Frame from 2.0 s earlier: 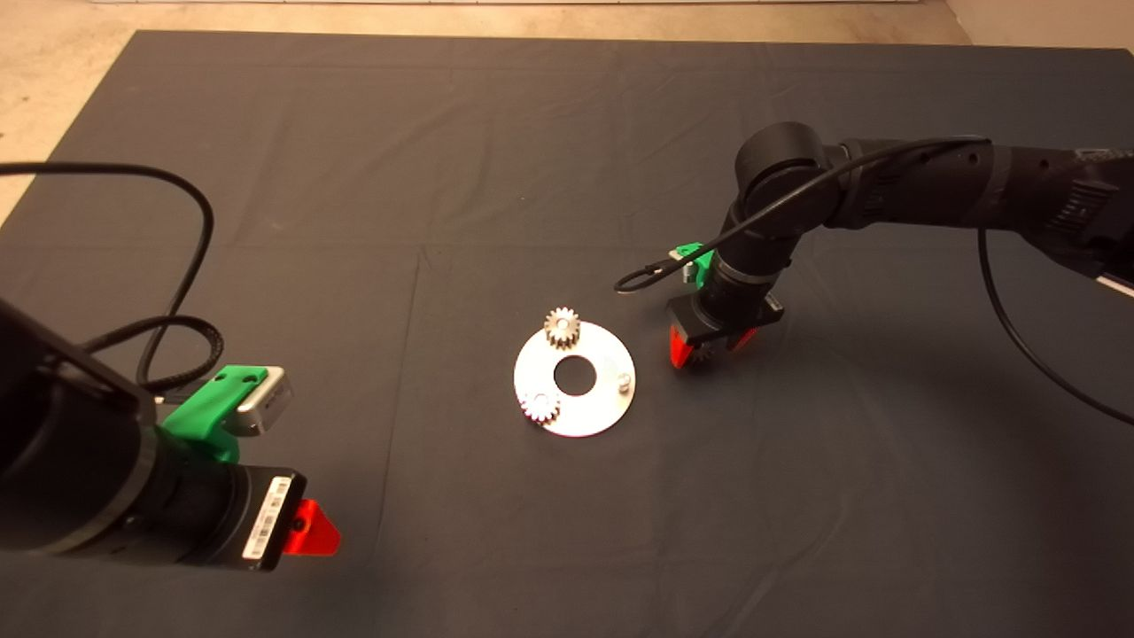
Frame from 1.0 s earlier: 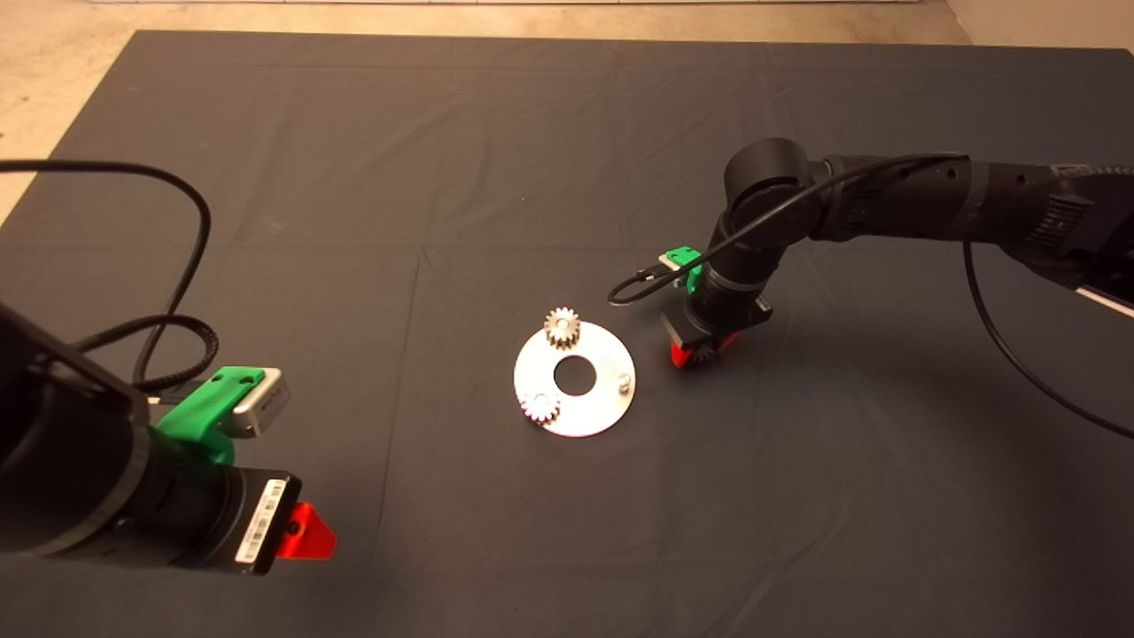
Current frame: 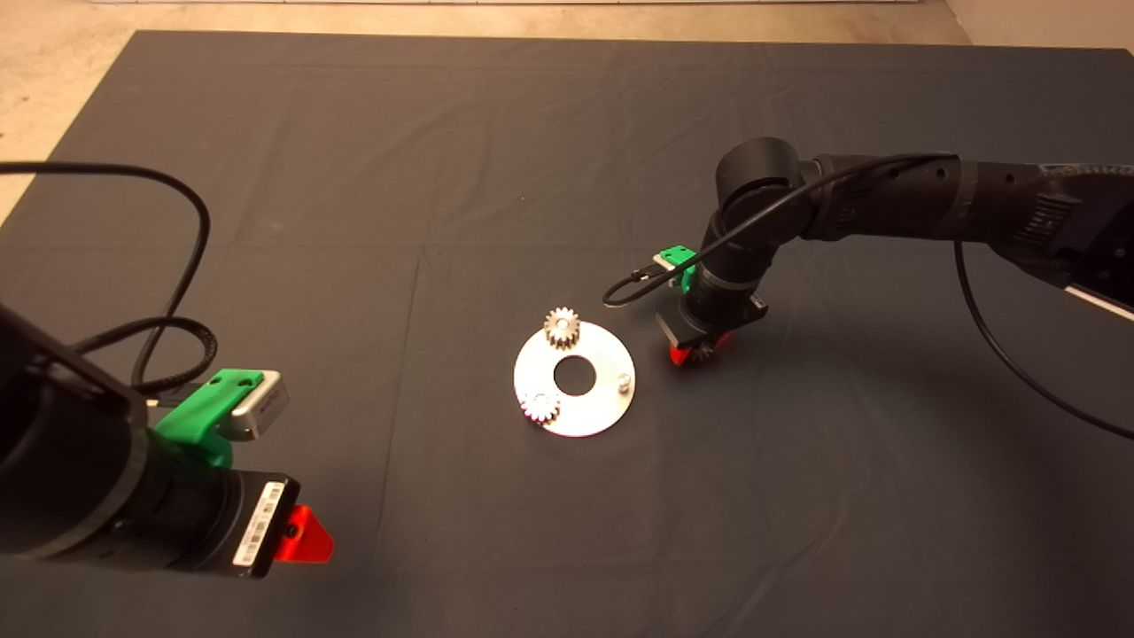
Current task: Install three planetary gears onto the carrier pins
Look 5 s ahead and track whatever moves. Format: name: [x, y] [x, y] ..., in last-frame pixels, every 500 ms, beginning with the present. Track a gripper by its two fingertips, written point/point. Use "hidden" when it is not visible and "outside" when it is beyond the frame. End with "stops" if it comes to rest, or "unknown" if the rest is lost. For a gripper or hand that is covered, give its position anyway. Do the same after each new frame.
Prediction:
silver planetary gear: [698, 353] [685, 349] [678, 334] [664, 338] [650, 345] [635, 352] [623, 360] [619, 363] [618, 370] [627, 369] [637, 372]
robot's right gripper: [679, 356]/[705, 345] [666, 356]/[692, 346] [662, 344]/[687, 334] [651, 339]/[677, 328] [627, 350]/[653, 337] [621, 359]/[646, 345] [608, 371]/[634, 355] [604, 373]/[629, 358] [603, 378]/[628, 361] [605, 380]/[631, 364] [621, 384]/[646, 368]

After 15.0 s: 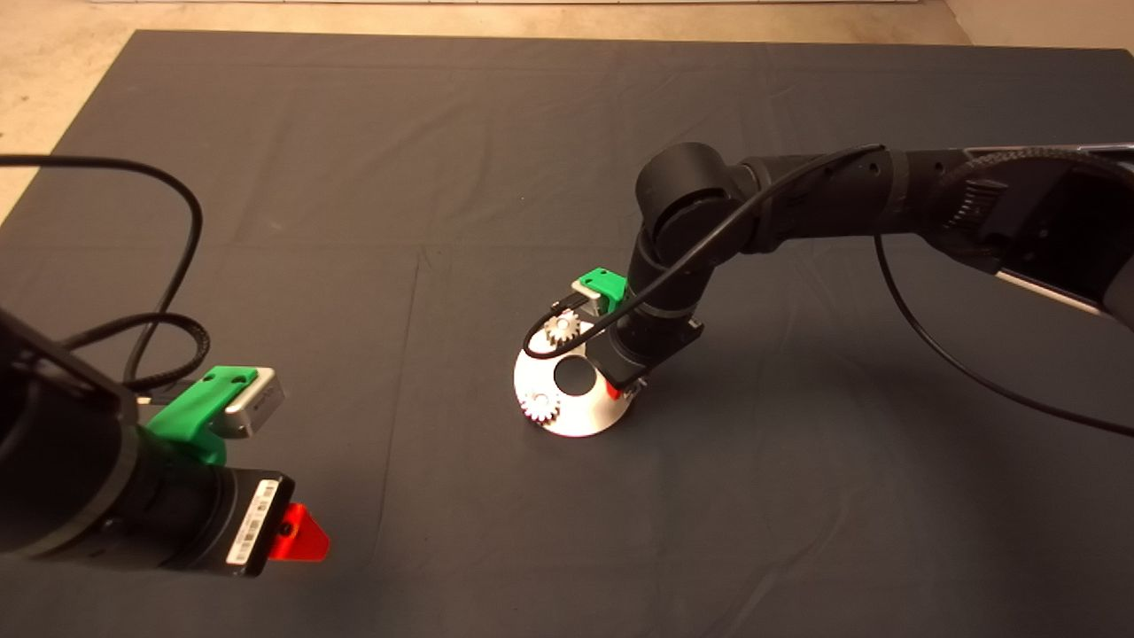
robot's left gripper: [202, 552]/[310, 554] [200, 554]/[308, 556] [200, 554]/[308, 556] [200, 554]/[308, 556] [199, 556]/[308, 557] [198, 556]/[307, 558] [198, 557]/[307, 559] [199, 555]/[310, 559] [204, 557]/[329, 568] [198, 563]/[325, 575] [192, 566]/[320, 574]
robot's right gripper: [615, 393]/[640, 376] [615, 393]/[640, 376] [615, 393]/[640, 376] [615, 393]/[641, 376] [613, 394]/[642, 375] [611, 395]/[642, 375] [649, 371]/[687, 348] [822, 431]/[879, 407] [938, 469]/[1019, 455] [938, 479]/[1028, 466] [932, 481]/[1031, 467]

